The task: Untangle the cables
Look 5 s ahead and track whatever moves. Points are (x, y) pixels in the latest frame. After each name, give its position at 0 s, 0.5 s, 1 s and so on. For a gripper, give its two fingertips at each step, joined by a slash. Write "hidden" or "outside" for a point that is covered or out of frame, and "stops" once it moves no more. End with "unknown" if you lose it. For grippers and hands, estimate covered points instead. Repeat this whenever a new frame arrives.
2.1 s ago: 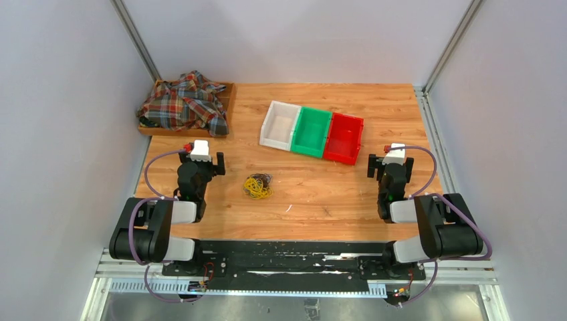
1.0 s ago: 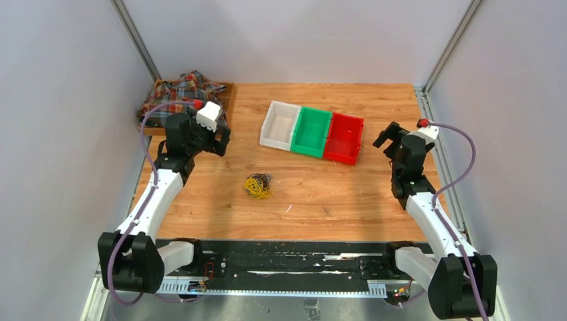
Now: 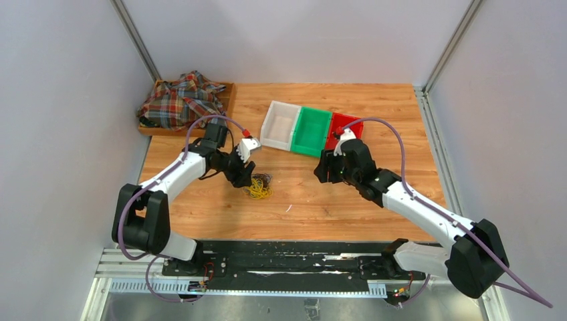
tangled cable bundle: (257, 185) (259, 186) (257, 177) (258, 182) (259, 183) (260, 186) (254, 185) (258, 188) (257, 186) (261, 184) (270, 186)
yellow cable: (257, 188) (257, 189) (257, 178) (258, 181) (259, 182) (260, 183) (255, 183) (258, 186) (257, 184) (263, 180) (274, 181)
yellow cable: (257, 188) (257, 189) (257, 178) (258, 181) (259, 182) (260, 183) (255, 183) (258, 186) (257, 184) (263, 180) (274, 181)
robot's left gripper: (245, 173)/(252, 184) (251, 184)/(251, 184) (250, 170)/(250, 170) (252, 174)/(252, 174) (254, 173)/(254, 173) (251, 172)/(251, 172) (249, 173)/(249, 173) (252, 177)/(252, 177) (253, 175)/(253, 175) (252, 178)/(252, 178) (243, 168)/(252, 188)
robot's right gripper: (315, 171)/(327, 169) (311, 175)/(321, 173) (292, 180)/(308, 173) (266, 172)/(280, 162) (262, 173)/(266, 169) (282, 172)/(282, 171) (281, 173)/(285, 170) (263, 176)/(272, 168) (260, 172)/(268, 165) (261, 164)/(264, 162) (271, 159)/(272, 159)

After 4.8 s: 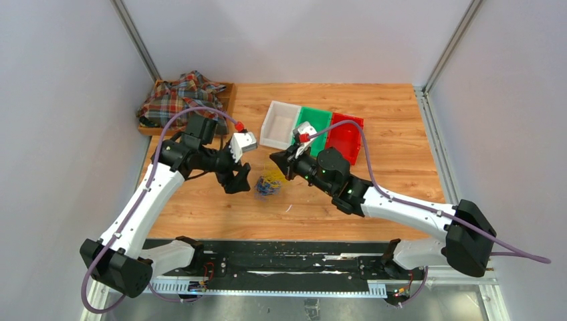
tangled cable bundle: (269, 184) (272, 191) (257, 200) (255, 202) (250, 184) (254, 180) (251, 182) (256, 174) (258, 173) (270, 182) (272, 185)
yellow cable: (274, 177) (274, 189) (258, 196) (255, 195) (251, 178) (252, 175) (250, 176) (255, 165) (254, 165) (260, 163) (247, 120)
yellow cable: (274, 177) (274, 189) (258, 197) (255, 196) (251, 179) (252, 176) (250, 177) (255, 168) (255, 167) (267, 185) (268, 191)
robot's left gripper: (243, 171)/(251, 188) (249, 162)/(257, 181) (248, 166)/(249, 182) (252, 176)/(252, 181) (247, 157)/(247, 157) (246, 147)/(246, 147) (246, 148)/(246, 148) (246, 150)/(246, 150) (257, 152)/(257, 152) (259, 135)/(259, 135) (241, 93)/(241, 93)
robot's right gripper: (270, 156)/(270, 155) (265, 164)/(265, 163) (253, 174)/(253, 174) (250, 176)/(250, 176) (260, 164)/(261, 164) (251, 168)/(262, 157) (245, 160)/(257, 149) (247, 146)/(262, 138) (250, 142)/(265, 136) (259, 166)/(273, 160) (270, 180)/(281, 175)

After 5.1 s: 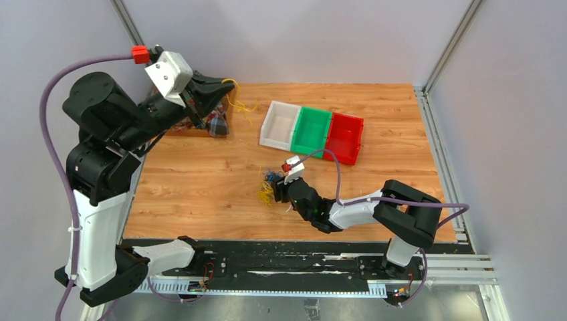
yellow cable: (243, 110) (197, 57) (178, 50) (232, 110) (245, 131) (248, 140) (246, 138) (245, 147) (269, 148) (309, 133) (316, 148)
yellow cable: (267, 191) (264, 178) (268, 191) stops
white plastic bin: (280, 125) (280, 125) (280, 125) (280, 125) (280, 125) (280, 125) (271, 133) (255, 144) (250, 147) stops
green plastic bin: (311, 132) (311, 132) (311, 132) (311, 132) (311, 132) (311, 132) (303, 135) (289, 144) (284, 147) stops
red plastic bin: (344, 138) (344, 138) (344, 138) (344, 138) (344, 138) (343, 139) (336, 138) (322, 145) (318, 147) stops
robot's left gripper: (234, 82)/(234, 82) (168, 5)/(168, 5) (159, 14)/(159, 14) (226, 79)/(226, 79) (244, 99)/(244, 99) (241, 102)/(241, 103) (240, 104)/(240, 104) (241, 107)/(241, 107) (268, 98)/(268, 98) (311, 76)/(311, 76) (315, 107)/(315, 107)
robot's right gripper: (271, 182)/(283, 177) (275, 186)/(286, 182) (274, 176)/(289, 168) (266, 160)/(282, 150) (297, 125)/(314, 122) (324, 131)/(336, 129) (317, 132)/(322, 132) (297, 147)/(309, 146) (325, 121)/(346, 127) (348, 131)/(367, 138) (356, 137)/(375, 145)

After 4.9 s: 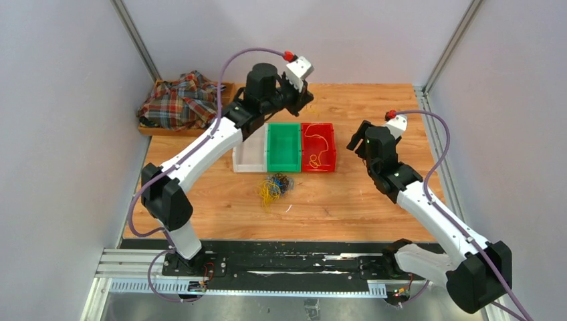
robot's left gripper: (314, 97)/(314, 97) (319, 112)/(320, 114) (317, 118)/(327, 136) (259, 175)/(264, 193) (256, 186)/(261, 198) (258, 185)/(260, 196) (262, 193)/(262, 193) (255, 182)/(258, 195) (256, 190)/(257, 202) (259, 195)/(259, 196) (255, 183)/(255, 183)
robot's right gripper: (355, 136)/(373, 144) (357, 136)/(375, 145) (355, 129)/(373, 137) (321, 150)/(337, 151) (319, 167)/(331, 166) (316, 173)/(325, 173) (305, 173)/(317, 171) (284, 179)/(298, 172) (292, 180)/(304, 174) (295, 182)/(304, 179) (290, 182)/(300, 178)

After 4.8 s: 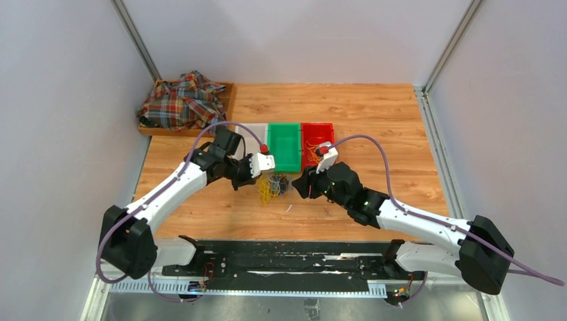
tangled cable bundle: (274, 186) (269, 186) (267, 188) (267, 191) (275, 196) (278, 200) (279, 201) (280, 202) (281, 205) (273, 198) (267, 193)
yellow cable: (267, 189) (264, 187) (264, 188) (267, 190) (267, 171) (265, 180) (268, 187) (273, 187) (274, 186) (268, 182) (261, 181)
robot's left gripper: (255, 183)/(255, 183) (259, 168)/(259, 168) (258, 165)/(258, 165) (260, 158)/(260, 158) (255, 113)/(255, 113) (229, 64)/(229, 64) (254, 165)/(261, 188) (259, 177)/(260, 200) (263, 187)/(262, 191) (260, 153)/(260, 153) (260, 157)/(260, 157)
robot's right gripper: (293, 182)/(302, 178) (273, 183)/(288, 172) (262, 168)/(279, 158) (254, 162)/(268, 154) (266, 180)/(278, 174) (276, 191)/(287, 186) (278, 188)/(284, 186) (276, 190)/(281, 187) (272, 189)/(278, 186) (269, 182)/(286, 174) (266, 170)/(282, 159)

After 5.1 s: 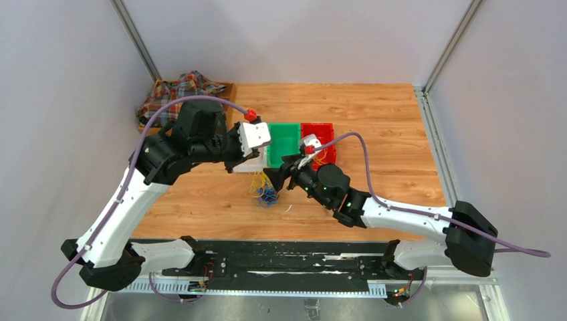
tangled cable bundle: (267, 193) (269, 192) (271, 193) (275, 193) (280, 193) stops
yellow cable: (260, 182) (256, 166) (245, 118) (272, 116) (307, 122) (313, 134) (316, 143) (318, 151) stops
robot's left gripper: (260, 155)/(260, 155) (256, 143)/(256, 143) (244, 106)/(244, 106) (255, 89)/(255, 89) (303, 101)/(303, 101) (323, 106)/(323, 106) (323, 112)/(323, 112) (320, 135)/(320, 135) (315, 152)/(315, 152) (313, 136)/(324, 156) (293, 139)/(302, 163)
robot's right gripper: (264, 168)/(280, 158) (260, 162)/(269, 157) (275, 192)/(285, 187) (273, 185)/(291, 176) (314, 161)/(334, 160) (351, 169)/(368, 174) (355, 171)/(371, 176) (357, 171)/(372, 177) (358, 171)/(372, 176) (359, 169)/(373, 174) (340, 171)/(354, 173)

